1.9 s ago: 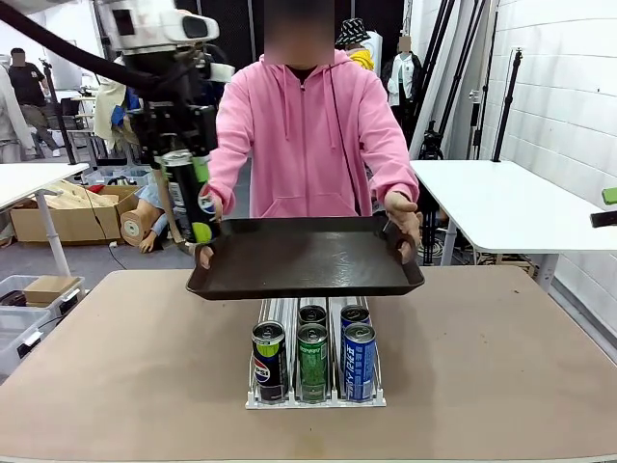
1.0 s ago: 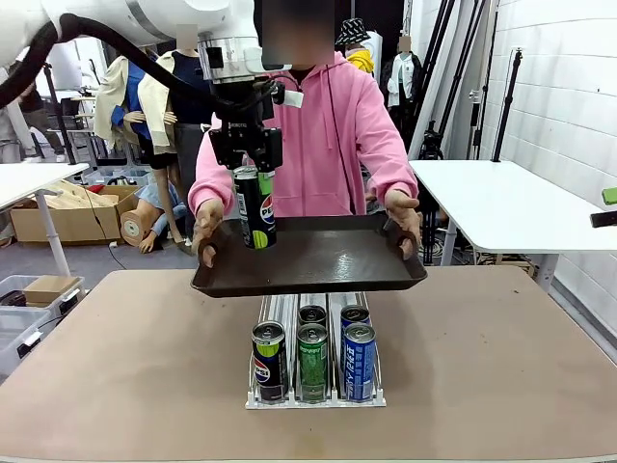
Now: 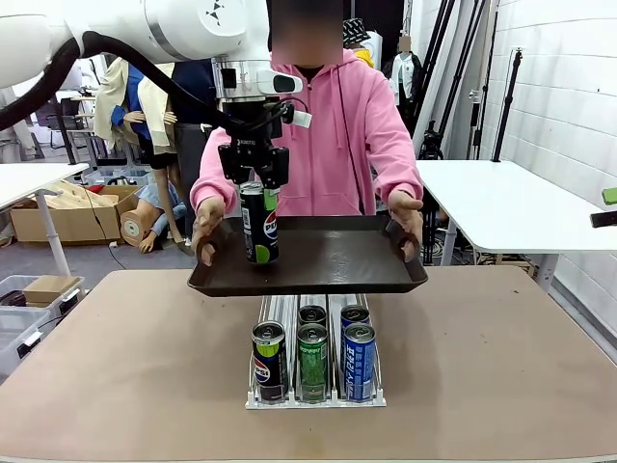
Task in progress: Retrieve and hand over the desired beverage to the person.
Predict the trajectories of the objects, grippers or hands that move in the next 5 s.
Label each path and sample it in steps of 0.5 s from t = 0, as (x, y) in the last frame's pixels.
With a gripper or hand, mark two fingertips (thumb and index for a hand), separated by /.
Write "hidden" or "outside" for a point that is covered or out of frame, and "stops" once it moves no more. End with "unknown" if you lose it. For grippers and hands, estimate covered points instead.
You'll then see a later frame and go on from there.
black Pepsi can: (259, 223) (260, 232) (259, 235) (258, 235) (259, 235) (259, 235) (260, 234) (262, 234) (266, 216) (273, 184) (279, 153)
dark brown serving tray: (308, 255) (308, 256) (307, 256) (307, 255) (308, 256) (308, 255) (308, 254) (310, 254) (311, 236) (313, 206) (315, 177)
hand on the left: (202, 226)/(208, 262) (202, 227)/(209, 264) (203, 228)/(209, 264) (204, 228)/(209, 264) (204, 228)/(210, 264) (204, 228)/(209, 264) (205, 226)/(210, 263) (206, 226)/(211, 263) (216, 208)/(218, 244) (231, 179)/(229, 211) (247, 150)/(240, 178)
hand on the right: (420, 205)/(408, 258) (420, 206)/(408, 259) (420, 204)/(407, 258) (420, 203)/(406, 257) (421, 203)/(407, 258) (420, 203)/(406, 258) (419, 202)/(407, 256) (419, 202)/(407, 256) (412, 188)/(404, 238) (400, 164)/(397, 207) (388, 141)/(390, 176)
robot's left gripper: (271, 210)/(248, 205) (271, 220)/(249, 215) (271, 219)/(248, 213) (270, 199)/(237, 191) (264, 185)/(229, 177) (265, 184)/(230, 177) (265, 184)/(230, 177) (265, 184)/(230, 177) (251, 171)/(214, 168) (181, 123)/(144, 139) (94, 115)/(72, 155)

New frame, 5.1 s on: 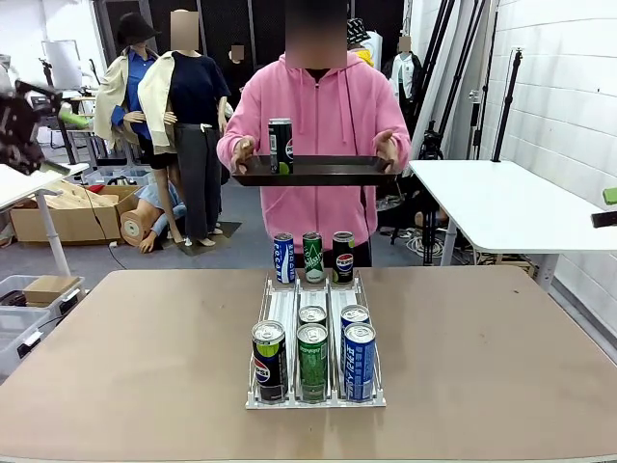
black Pepsi can: (281, 147) (284, 169) (289, 208) (290, 220) (292, 230) (293, 232) stops
dark brown serving tray: (315, 171) (313, 188) (314, 223) (314, 234) (315, 242) (317, 244) stops
green and white soda can: (313, 258) (313, 258) (313, 258) (313, 258) (313, 258) (313, 257) (312, 247) (310, 197) (308, 174) stops
hand on the left: (250, 144)/(242, 172) (255, 167)/(251, 189) (261, 201)/(258, 226) (267, 200)/(253, 219) (282, 208)/(258, 222) (325, 245)/(298, 258) (323, 240)/(300, 251) (312, 187)/(298, 195) (306, 164)/(297, 173) stops
hand on the right: (386, 136)/(389, 170) (367, 165)/(373, 189) (363, 200)/(372, 226) (366, 219)/(375, 232) (369, 235)/(378, 238) (372, 237)/(380, 241) stops
robot's left gripper: (88, 124)/(70, 166) (81, 181)/(75, 224) (85, 225)/(83, 264) (83, 226)/(81, 266) (83, 226)/(82, 266) (67, 217)/(67, 258) (39, 207)/(42, 250) stops

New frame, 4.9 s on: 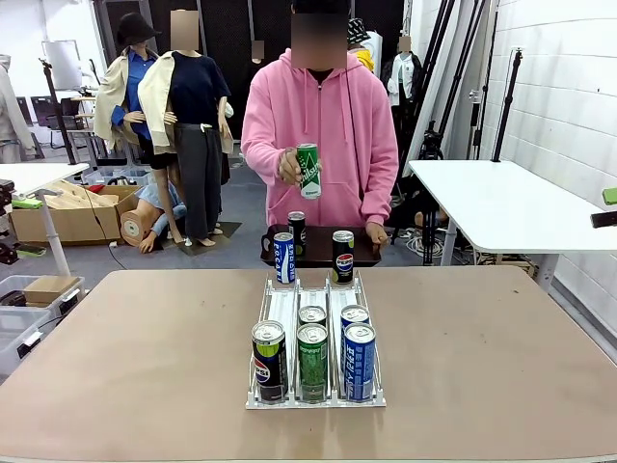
black Pepsi can: (297, 234) (296, 234) (296, 235) (297, 236) (298, 236) (298, 236) (298, 236) (296, 236) (284, 235) (285, 233) (289, 227)
dark brown serving tray: (321, 246) (320, 246) (320, 246) (321, 246) (322, 247) (322, 247) (322, 247) (320, 247) (309, 248) (309, 246) (313, 240)
green and white soda can: (308, 172) (308, 173) (308, 178) (310, 204) (314, 243) (314, 256) stops
hand on the left: (306, 162)/(299, 172) (305, 163)/(297, 173) (305, 168)/(298, 177) (312, 195)/(300, 205) (323, 237)/(303, 248) (325, 250)/(303, 261) (284, 234)/(266, 244) (245, 219)/(232, 228) (255, 230)/(247, 244) (255, 228)/(245, 242) (258, 225)/(249, 237)
hand on the right: (375, 240)/(384, 244) (374, 240)/(384, 244) (374, 240)/(384, 244) (375, 240)/(384, 244) (376, 240)/(385, 244) (376, 240)/(385, 244) (376, 240)/(385, 244) (374, 239)/(383, 243) (363, 238)/(371, 243) (364, 238)/(372, 242) (370, 233)/(376, 239)
robot's right gripper: (592, 222)/(604, 197) (592, 222)/(604, 197) (592, 222)/(604, 197) (592, 222)/(604, 197) (592, 222)/(604, 197) (592, 222)/(604, 197) (592, 222)/(604, 197) (592, 222)/(604, 197) (592, 222)/(604, 197) (577, 222)/(589, 198) (541, 229)/(552, 208)

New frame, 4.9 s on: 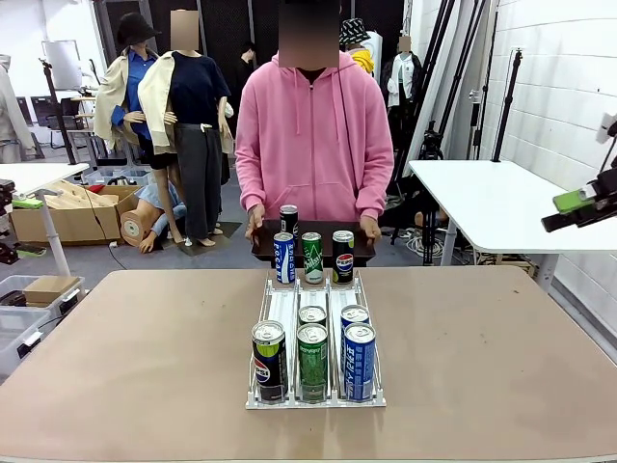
robot's right gripper: (548, 225)/(558, 204) (509, 248)/(515, 233) (461, 265)/(459, 256) (410, 262)/(390, 265) (377, 267)/(348, 280) (353, 269)/(318, 285) (342, 280)/(300, 297) (342, 299)/(298, 316) (339, 315)/(293, 330) (336, 322)/(289, 336) (335, 328)/(287, 341)

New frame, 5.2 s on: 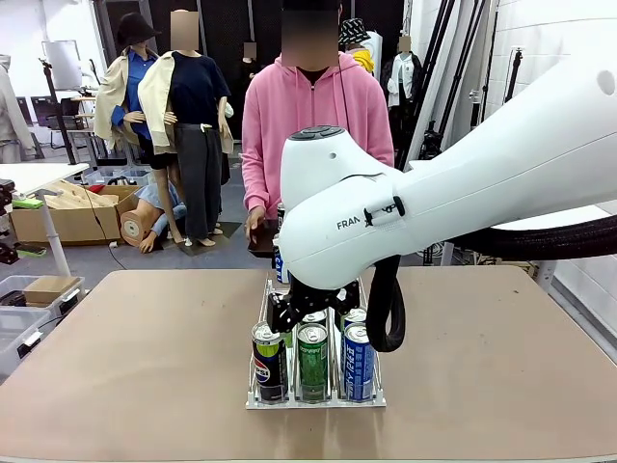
green soda can: (312, 363) (312, 363) (312, 363) (312, 363) (312, 363) (312, 363) (313, 362) (315, 362) (315, 362) (319, 343) (335, 288)
robot's right gripper: (336, 329)/(289, 343) (336, 332)/(289, 345) (334, 336)/(287, 349) (335, 342)/(289, 355) (333, 340)/(287, 353) (333, 340)/(288, 353) (331, 342)/(292, 353) (327, 344)/(299, 352) (327, 345)/(299, 352) (328, 337)/(300, 344) (346, 266)/(317, 273)

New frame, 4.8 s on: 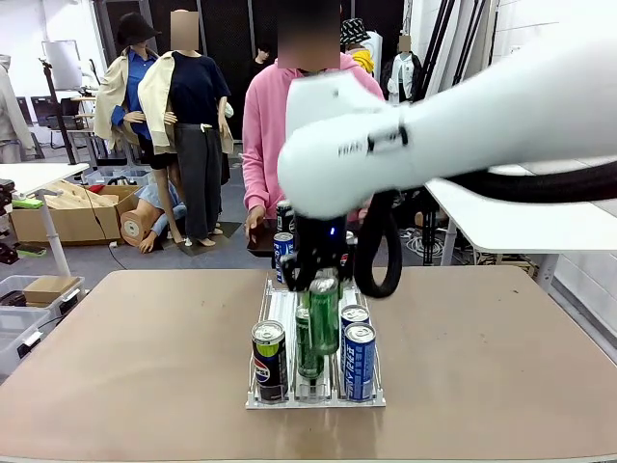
black Pepsi can: (285, 224) (284, 224) (284, 225) (284, 225) (285, 225) (285, 225) (285, 225) (284, 216) (280, 183) (277, 184) (272, 210)
dark brown serving tray: (309, 236) (308, 236) (308, 237) (308, 238) (309, 238) (310, 238) (310, 238) (308, 231) (307, 202) (312, 206) (311, 234)
green soda can: (324, 315) (351, 247) (403, 210) (450, 198) (480, 204) (486, 210) stops
green soda can: (309, 342) (310, 363) stops
hand on the left: (253, 227)/(249, 238) (252, 227)/(249, 238) (252, 228)/(249, 239) (252, 228)/(248, 239) (252, 228)/(249, 239) (253, 228)/(250, 239) (254, 228)/(250, 239) (252, 218)/(249, 232) (247, 181)/(242, 204) (241, 179)/(235, 209) (228, 206)/(223, 238)
hand on the right: outside (369, 228)/(371, 238) (369, 229)/(370, 240) (369, 229)/(370, 241) (370, 229)/(370, 241) (371, 229)/(371, 241) (371, 229)/(371, 241) (370, 222)/(369, 234) (369, 181)/(373, 205) (383, 174)/(389, 207) (394, 196)/(401, 238)
robot's right gripper: (334, 300)/(305, 307) (363, 229)/(334, 235) (411, 193)/(383, 198) (464, 177)/(437, 182) (496, 186)/(468, 191) (499, 192)/(472, 197) stops

